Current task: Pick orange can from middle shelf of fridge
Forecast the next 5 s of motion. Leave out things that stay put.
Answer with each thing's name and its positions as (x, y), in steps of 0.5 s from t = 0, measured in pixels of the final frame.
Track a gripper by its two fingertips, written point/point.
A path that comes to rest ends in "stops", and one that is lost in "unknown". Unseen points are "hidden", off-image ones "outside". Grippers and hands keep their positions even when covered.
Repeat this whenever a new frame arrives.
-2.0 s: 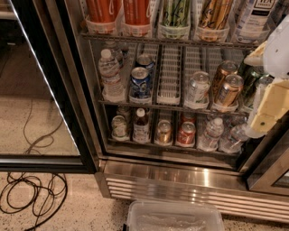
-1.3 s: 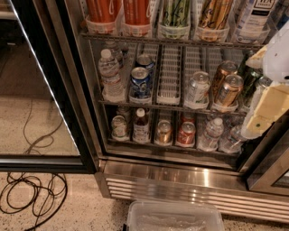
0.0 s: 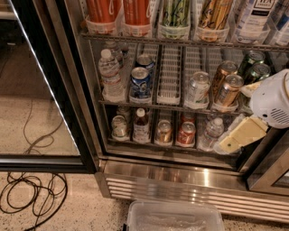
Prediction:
robot gripper with yellow fingers: (216, 149)/(241, 90) (208, 150)/(240, 99) (200, 153)/(240, 111) (198, 147)/(241, 109) (196, 143)/(242, 107) (198, 135)/(248, 106) (200, 130)/(253, 105) (198, 124)/(249, 102) (196, 116)/(242, 99) (198, 114)/(248, 98) (200, 111)/(252, 96)

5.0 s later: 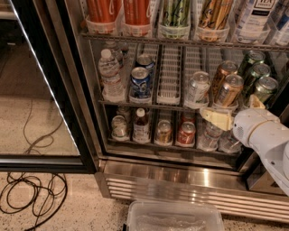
robot gripper with yellow fingers: (200, 111)/(252, 96) (201, 105)/(249, 92) (205, 101)/(245, 90) (207, 100)/(247, 90) (207, 97)/(246, 89) (210, 95)/(246, 88) (214, 93)/(244, 89) (213, 91)/(244, 88) (213, 90)/(244, 87) stops

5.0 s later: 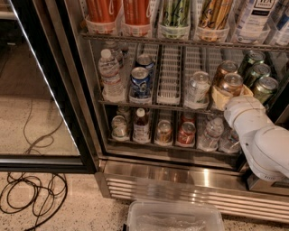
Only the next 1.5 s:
orange can: (229, 90) (235, 87) (241, 89) (237, 99)
orange can: (224, 77) (224, 78) (224, 81) (227, 88)
robot gripper with yellow fingers: (214, 88)/(244, 86) (220, 84)/(252, 83) (224, 84)/(259, 83) (221, 96)/(256, 91)

